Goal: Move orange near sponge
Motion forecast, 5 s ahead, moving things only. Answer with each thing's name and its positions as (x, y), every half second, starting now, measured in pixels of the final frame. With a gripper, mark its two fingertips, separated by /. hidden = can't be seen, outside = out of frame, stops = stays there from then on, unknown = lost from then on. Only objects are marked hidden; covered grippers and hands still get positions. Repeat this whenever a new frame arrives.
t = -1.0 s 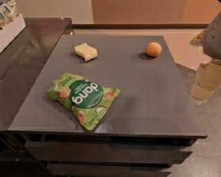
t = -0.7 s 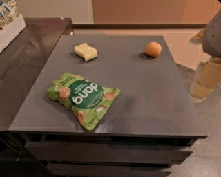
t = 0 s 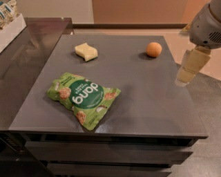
orange: (153, 49) (153, 49) (153, 49) (153, 49) (153, 49) (153, 49) (153, 49) (151, 50) (151, 49) (137, 49) (122, 50)
robot gripper: (180, 84)/(181, 34) (168, 75)/(173, 31) (154, 69)/(167, 32) (148, 64)/(163, 39) (146, 61)/(159, 42) (145, 59)/(156, 44) (144, 57)/(152, 45) (147, 54)/(149, 47) (146, 53)/(148, 46) (134, 54)/(136, 47) (120, 55)/(122, 48)

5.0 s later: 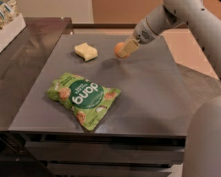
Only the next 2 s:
orange: (122, 50) (114, 51) (106, 52) (106, 52) (106, 53)
robot gripper: (120, 55)/(122, 48) (112, 56)/(114, 48) (105, 56)/(107, 49) stops

